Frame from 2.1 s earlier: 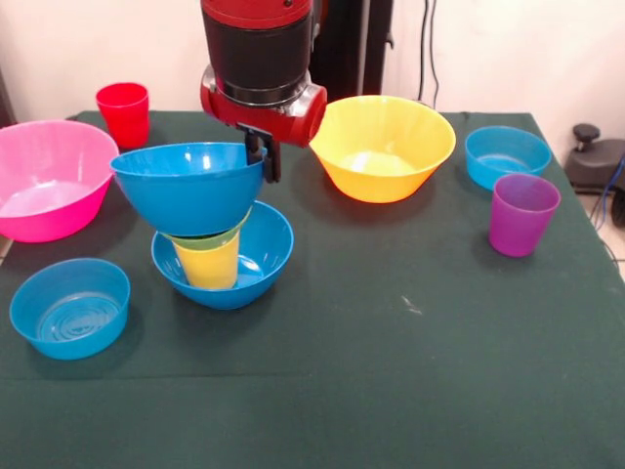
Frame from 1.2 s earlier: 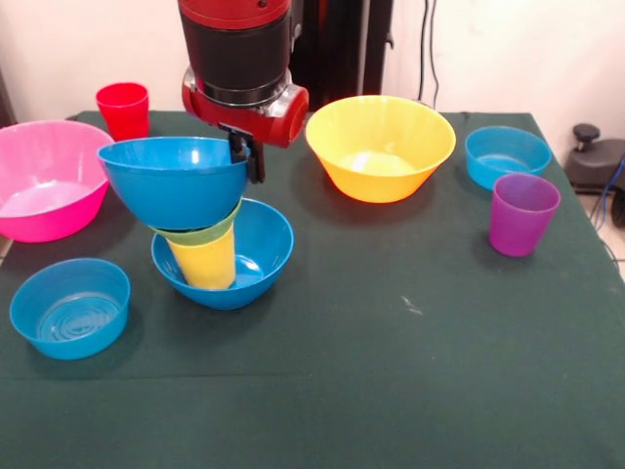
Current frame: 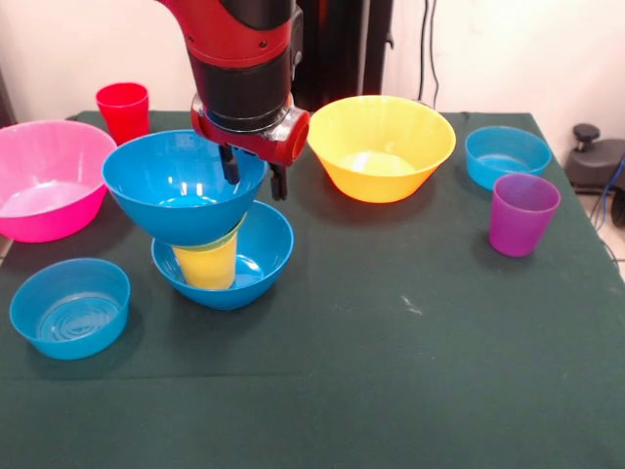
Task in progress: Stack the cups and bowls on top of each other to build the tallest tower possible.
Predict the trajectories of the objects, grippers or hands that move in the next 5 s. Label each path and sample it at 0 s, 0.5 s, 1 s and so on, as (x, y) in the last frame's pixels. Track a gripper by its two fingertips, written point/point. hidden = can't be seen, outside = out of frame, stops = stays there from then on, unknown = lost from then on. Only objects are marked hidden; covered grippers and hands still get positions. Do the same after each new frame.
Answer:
gripper: (274, 198)/(240, 185) (275, 189)/(241, 177) (268, 168)/(232, 155) (263, 153)/(226, 139) (281, 140)/(242, 127) (350, 120)/(303, 108) (381, 109)/(328, 96) (387, 130)/(332, 116) (383, 162)/(330, 145) (371, 182)/(323, 163) (357, 185)/(310, 165)

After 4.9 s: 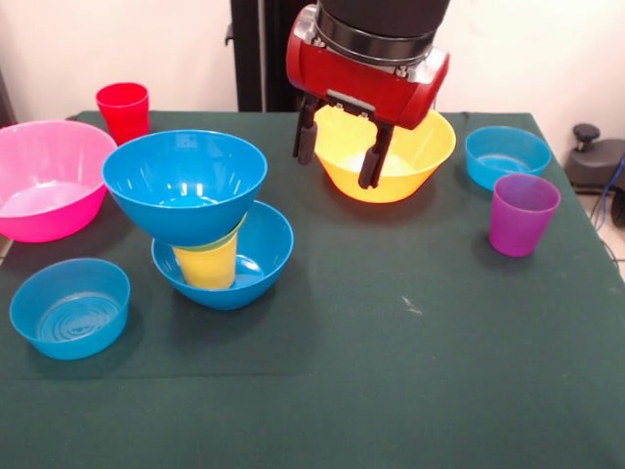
gripper: (359, 185)/(312, 166) (347, 180)/(301, 160) (352, 176)/(306, 155) (370, 172)/(323, 151) (477, 174)/(427, 153) (569, 189)/(516, 168) (562, 189)/(510, 168) (561, 150)/(504, 128) (578, 91)/(515, 70) (541, 88)/(486, 66) (513, 128)/(465, 107)

